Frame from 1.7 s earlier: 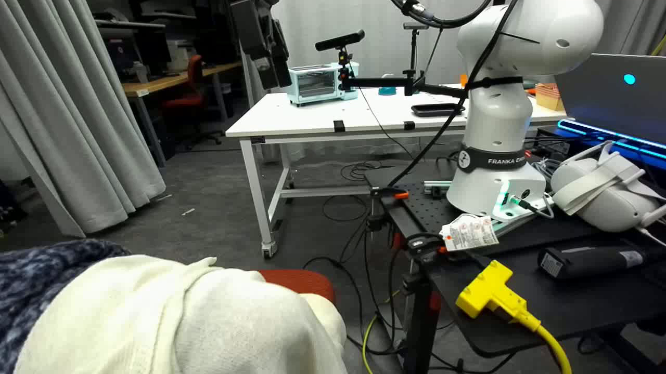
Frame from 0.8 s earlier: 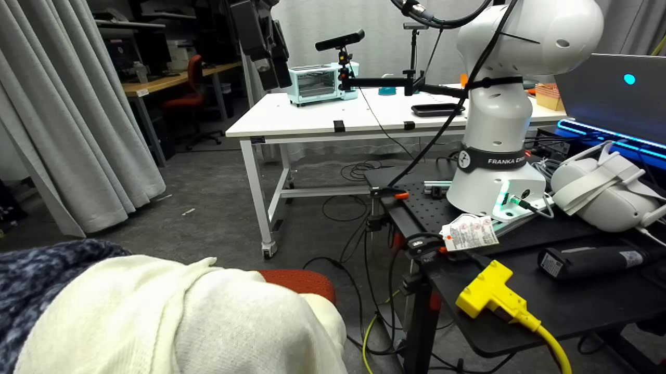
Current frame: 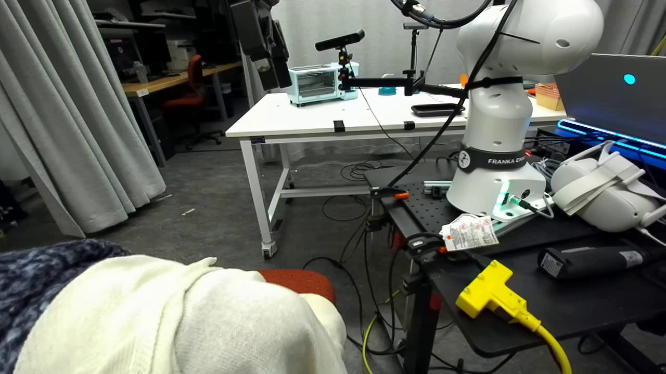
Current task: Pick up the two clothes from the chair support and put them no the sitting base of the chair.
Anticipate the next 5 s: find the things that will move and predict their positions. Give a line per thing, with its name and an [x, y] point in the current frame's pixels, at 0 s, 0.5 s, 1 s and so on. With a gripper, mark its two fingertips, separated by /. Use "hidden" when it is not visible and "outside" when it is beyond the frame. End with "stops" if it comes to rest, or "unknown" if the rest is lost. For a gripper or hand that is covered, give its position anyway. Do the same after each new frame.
black robot gripper: [271, 87]/[286, 85] [271, 87]/[286, 85] [274, 90]/[284, 87] [271, 97]/[276, 93] [254, 112]/[258, 106] [236, 127]/[240, 119] [230, 175]/[230, 161] [230, 244]/[223, 222] [205, 284]/[199, 253] [163, 304]/[163, 268] [128, 319]/[134, 281]

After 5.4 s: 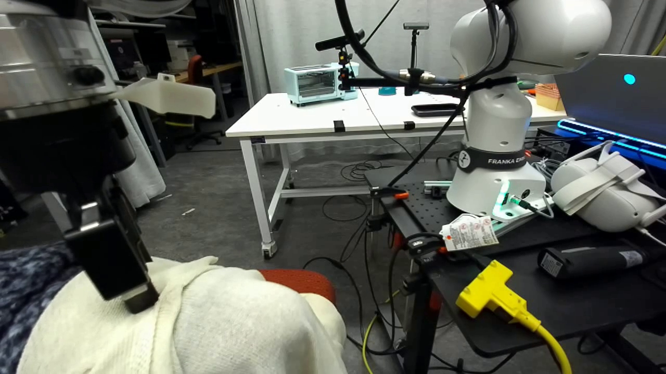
cream knit garment: [189, 322] [184, 321] [158, 305] [141, 251] [170, 214] [204, 201] [229, 223] [254, 246] [293, 297] [305, 315] [305, 315]
dark blue fuzzy garment: [60, 296] [58, 296] [46, 287] [36, 242] [54, 198] [84, 215] [125, 238] [166, 260] [206, 286] [216, 293] [216, 293]
black robot gripper: [144, 308]/[145, 284] [137, 283]/[138, 276] [122, 229]/[123, 221] [83, 118]/[87, 113] outside outside outside outside outside outside outside

